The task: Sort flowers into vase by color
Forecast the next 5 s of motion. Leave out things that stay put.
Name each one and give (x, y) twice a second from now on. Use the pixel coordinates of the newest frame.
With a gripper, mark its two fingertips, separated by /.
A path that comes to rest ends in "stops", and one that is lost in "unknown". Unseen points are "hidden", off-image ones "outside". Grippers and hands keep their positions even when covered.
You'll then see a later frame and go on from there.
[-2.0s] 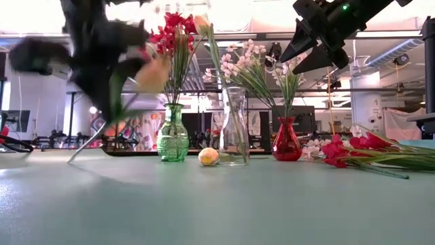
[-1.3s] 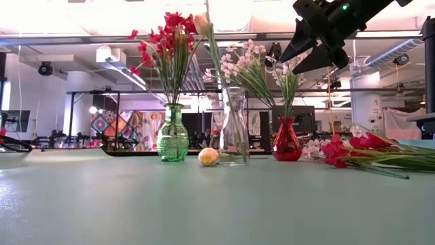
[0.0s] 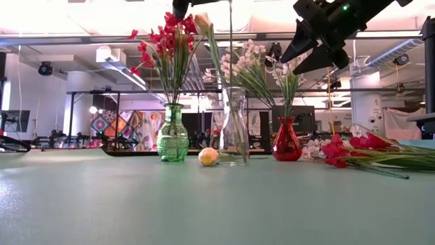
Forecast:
peach tulip with green leaves: (231, 37) (230, 41) (225, 49) (221, 56) (220, 59) stops
red flower bunch: (382, 153) (382, 153) (382, 153) (382, 153) (382, 153) (382, 153) (382, 153) (382, 153) (382, 152) (383, 148) (370, 91)
robot's left gripper: outside (229, 5)/(231, 1) (223, 12)/(228, 1) outside outside outside (121, 5)/outside (126, 4)/outside (129, 3)/outside (130, 4)/outside (131, 1)/outside
robot's right gripper: (282, 62)/(293, 72) (282, 62)/(293, 72) (282, 61)/(293, 72) (289, 59)/(299, 78) (321, 39)/(331, 70) (391, 70)/(410, 99) outside outside outside outside (420, 98)/(422, 100)

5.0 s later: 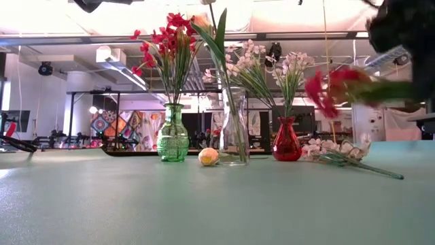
red flower bunch: (370, 91) hidden (281, 20) (283, 20) (285, 23) (292, 26) (267, 24) (210, 13) (157, 20) (153, 25) (162, 32)
robot's left gripper: (131, 1)/outside outside outside outside outside outside outside outside outside (149, 5)/(149, 5) (166, 29)/(166, 29)
robot's right gripper: (420, 98)/(422, 100) outside outside outside outside outside outside outside outside outside outside

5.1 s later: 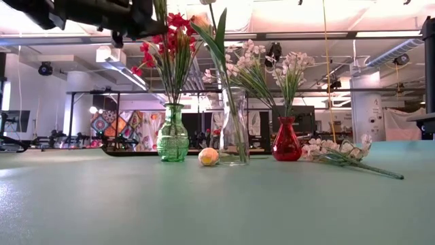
red flower bunch: (163, 33) (168, 39) (173, 43) (176, 49) (178, 55) (176, 55) (174, 55) (172, 56) stops
robot's left gripper: (166, 32)/(166, 32) (169, 48)/(169, 48) (172, 57)/(172, 57) (176, 70)/(176, 70) (179, 85)/(179, 85) (178, 86)/(180, 85) (171, 80)/(177, 78) (165, 72)/(171, 70) (157, 65)/(163, 64) (128, 62)/(130, 57) (127, 39)/(127, 31)
robot's right gripper: outside outside outside outside outside outside outside outside outside outside/(277, 10) (295, 79)/(311, 95)

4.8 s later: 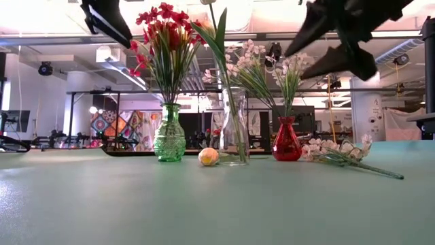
pale pink flower bunch: (345, 155) (345, 155) (350, 156) (353, 155) (353, 147) (311, 79) (287, 17) (276, 17) (293, 28) (299, 42) (296, 46)
robot's left gripper: (130, 48)/(131, 41) (114, 34)/(115, 26) (113, 29)/(114, 21) (117, 30)/(118, 24) (119, 35)/(121, 30) (122, 37)/(124, 33) stops
robot's right gripper: (285, 58)/(299, 77) (324, 124)/(345, 132) (325, 156)/(346, 157) (358, 166)/(371, 163) (390, 155)/(391, 155) (326, 63)/(327, 63) (290, 20)/(290, 20) (274, 9)/(274, 10) (293, 32)/(293, 32) (301, 54)/(301, 55) (292, 62)/(292, 62)

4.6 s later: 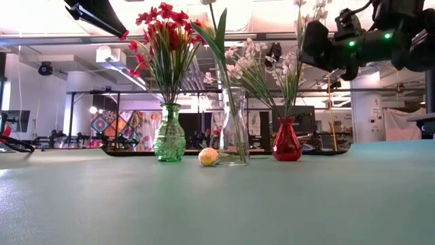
pale pink flower bunch: (299, 44) (295, 47) (290, 49) (289, 59) (289, 70) (288, 78) (290, 80) stops
robot's left gripper: (123, 36)/(125, 33) (122, 36)/(125, 33) (123, 35)/(126, 32) (123, 35)/(126, 32) (123, 35)/(126, 32) (123, 35)/(126, 32) (121, 38)/(122, 32) (113, 38)/(109, 29) (117, 49)/(110, 39) (159, 51)/(159, 46) (184, 76)/(190, 74)
robot's right gripper: (300, 58)/(301, 58) (291, 63)/(291, 63) (290, 66)/(290, 66) (290, 66)/(290, 66) (285, 75)/(292, 78) (283, 75)/(291, 79) (290, 73)/(297, 78) (288, 70)/(296, 75) (298, 57)/(303, 65) (326, 42)/(326, 61) (324, 54)/(325, 71)

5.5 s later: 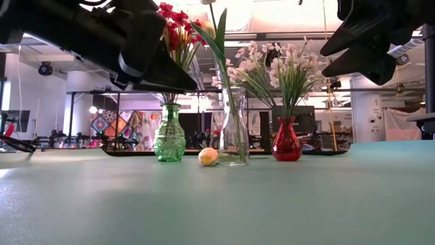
peach tulip with green leaves: (220, 157) (220, 157) (220, 157) (220, 157) (220, 157) (220, 157) (218, 156) (194, 156) (151, 150) (139, 161) (139, 161)
robot's left gripper: (185, 90)/(195, 87) (186, 111)/(200, 114) (202, 136)/(216, 141) (204, 150)/(219, 156) (203, 152)/(218, 157) (201, 160)/(213, 164) (200, 158)/(210, 161) (174, 155)/(180, 160) (119, 148)/(114, 147) (97, 147)/(79, 148) (147, 114)/(145, 118)

